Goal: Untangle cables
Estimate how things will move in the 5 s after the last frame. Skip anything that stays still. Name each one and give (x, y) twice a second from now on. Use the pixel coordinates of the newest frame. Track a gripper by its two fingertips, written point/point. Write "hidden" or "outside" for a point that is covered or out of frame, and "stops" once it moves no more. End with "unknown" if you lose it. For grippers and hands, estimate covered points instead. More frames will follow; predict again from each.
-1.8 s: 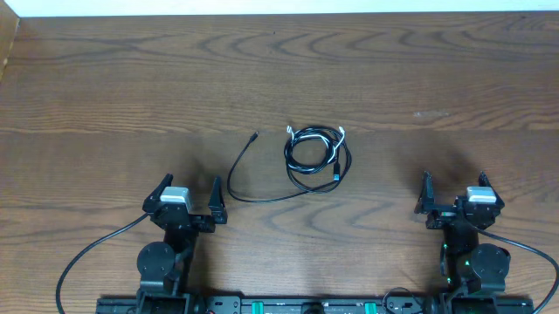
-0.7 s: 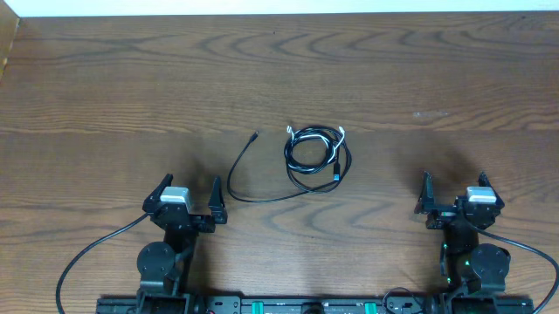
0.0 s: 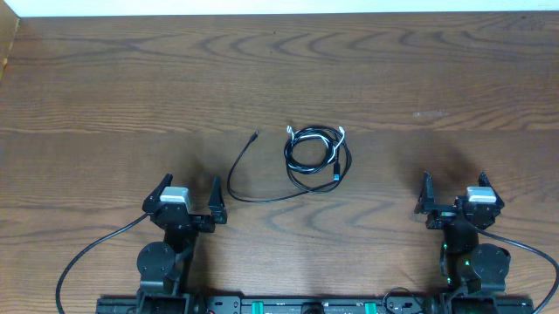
black cable: (302, 164) (302, 164) (302, 164) (302, 164) (302, 164) (302, 164) (302, 164) (302, 164) (299, 160) (293, 153) (290, 152)
white cable: (313, 147) (313, 147) (313, 147) (313, 147) (313, 147) (313, 147) (313, 147) (312, 148) (308, 143) (307, 134) (307, 131)
robot's left gripper: (172, 176)/(218, 179) (171, 170)/(218, 175) (165, 162)/(215, 168) (187, 128)/(235, 137) (255, 125)/(299, 144) (263, 131)/(300, 138) (260, 145)/(285, 139) (272, 154)/(293, 148) (283, 152)/(285, 152) (280, 127)/(282, 126) (278, 136)/(280, 135)

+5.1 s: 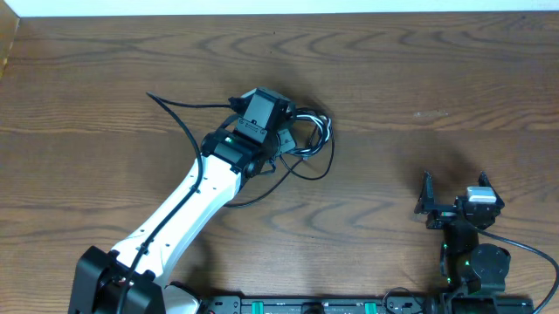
black cable: (290, 152) (290, 151) (306, 154) (322, 158) (332, 160) (331, 153) (327, 154) (324, 151) (329, 150) (334, 150) (335, 151)
white cable: (307, 132) (306, 131) (326, 137) (347, 144) (360, 147) (357, 139) (359, 149) (352, 141) (356, 134) (363, 134) (366, 134)
robot's left gripper: (278, 136)/(280, 136) (280, 136)/(281, 135) (325, 132)/(327, 132) (330, 133)/(332, 133) (340, 140)/(342, 141) (331, 135)/(333, 135) (326, 105)/(327, 104) (323, 121)/(331, 117) (315, 149)/(334, 140) (320, 177)/(336, 159) (338, 180)/(348, 170)
robot's right gripper: (427, 173)/(478, 175) (400, 181)/(420, 177) (390, 167)/(399, 174) (358, 157)/(367, 169) (368, 158)/(369, 161) (367, 141)/(367, 141) (367, 161)/(367, 161) (373, 146)/(373, 146) (373, 145)/(373, 145) (380, 145)/(380, 145) (381, 146)/(381, 146)

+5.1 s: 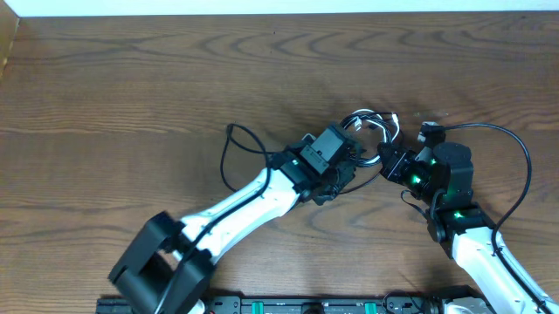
black cable: (335, 151) (331, 150) (330, 160) (340, 156) (347, 149) (345, 148) (345, 148) (345, 148) (345, 147) (353, 127) (403, 138)
white cable: (367, 134) (361, 143) (356, 150) (375, 141) (385, 131) (379, 132) (379, 132) (379, 133) (379, 136) (388, 141) (405, 144)
robot's left gripper: (341, 182)/(349, 175) (307, 145)/(309, 142) (296, 133)/(315, 108) (308, 151)/(321, 113) (335, 168)/(343, 133) (336, 163)/(338, 136) (340, 160)/(343, 140) (338, 151)/(339, 144) (328, 138)/(328, 137) (286, 75)/(287, 74) (194, 111)/(195, 110)
robot's right gripper: (380, 146)/(380, 146) (377, 153)/(377, 153) (370, 160)/(370, 160) (389, 150)/(389, 150) (399, 143)/(399, 143) (394, 143)/(394, 143) (394, 144)/(394, 144) (393, 144)/(393, 144) (393, 146)/(393, 146) (406, 153)/(406, 153) (425, 157)/(425, 157)

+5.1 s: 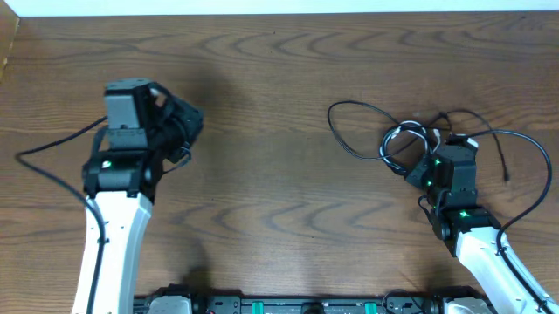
black cable: (411, 140) (387, 137) (386, 141) (385, 142) (384, 142) (384, 142) (375, 143) (357, 144) (339, 147) (348, 153) (339, 150)
white cable: (408, 144) (380, 143) (377, 148) (376, 151) (376, 151) (375, 152) (381, 153) (392, 153) (404, 155) (400, 140) (369, 148)
robot's left gripper: (200, 115)/(203, 110) (261, 150)/(282, 125) (313, 162)/(327, 144) (332, 163)/(346, 147) (331, 165)/(339, 155) (337, 161)/(340, 156) (331, 146)/(332, 145) (224, 121)/(225, 120) (160, 128)/(160, 127) (215, 124)/(216, 124) (266, 109)/(269, 110)
robot's right gripper: (422, 157)/(422, 157) (395, 152)/(395, 152) (394, 156)/(394, 156) (393, 160)/(393, 160) (392, 160)/(392, 160) (392, 161)/(392, 161) (394, 164)/(394, 164) (409, 164)/(409, 164) (427, 167)/(427, 167) (417, 151)/(417, 151) (381, 156)/(381, 156)

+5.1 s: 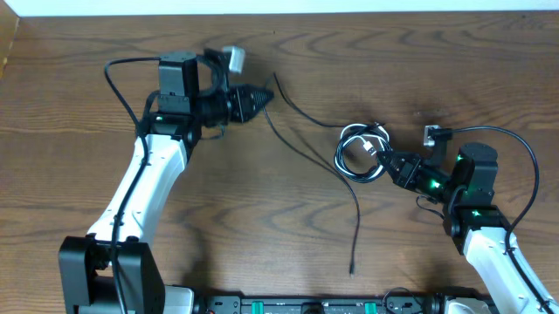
black cable: (337, 149) (329, 136) (325, 154) (325, 157) (324, 158) (323, 158) (321, 154) (321, 152) (326, 152) (320, 152) (316, 154)
white cable: (362, 150) (362, 150) (362, 151) (362, 154) (360, 157) (356, 157) (352, 150) (350, 149) (362, 151) (351, 147) (342, 155)
robot's left gripper: (267, 92)/(271, 92) (248, 68)/(254, 61) (234, 154)/(259, 124) (277, 148)/(311, 144) (312, 143)/(342, 151) (336, 152)/(343, 155) (327, 141)/(330, 140) (326, 132)/(328, 131) (313, 113)/(313, 113) (322, 139)/(339, 136) (296, 153)/(316, 153)
robot's right gripper: (380, 155)/(380, 155) (380, 155)/(380, 155) (380, 156)/(380, 156) (383, 162)/(383, 162) (375, 167)/(375, 167) (372, 168)/(372, 168) (369, 157)/(369, 157) (369, 163)/(369, 163) (386, 160)/(386, 160) (375, 156)/(375, 156) (365, 158)/(365, 158)

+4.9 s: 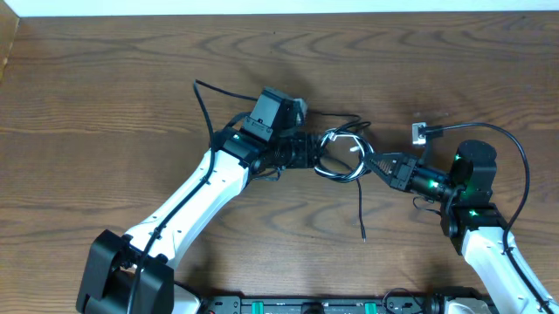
black cable: (316, 154) (315, 154) (314, 156) (316, 152) (318, 148) (323, 143) (323, 138) (313, 134) (314, 137) (322, 144) (325, 147)
white cable: (342, 154) (341, 155) (339, 157) (343, 149) (346, 140) (353, 128) (349, 117) (331, 111) (335, 116) (347, 129) (350, 134)
robot's left gripper: (303, 153)/(322, 153) (296, 153)/(318, 150) (310, 155)/(334, 151) (324, 141)/(325, 140) (326, 131)/(327, 130) (350, 122)/(350, 122) (348, 123)/(348, 123) (313, 111)/(314, 111) (325, 119)/(325, 119) (338, 133)/(339, 134) (337, 134)/(338, 135)
robot's right gripper: (366, 157)/(366, 157) (365, 157)/(365, 157) (363, 159)/(363, 159) (365, 153)/(365, 153) (361, 160)/(361, 160) (374, 143)/(374, 143) (378, 138)/(379, 138) (366, 155)/(377, 155) (361, 151)/(370, 158) (363, 142)/(368, 146) (360, 140)/(360, 140)

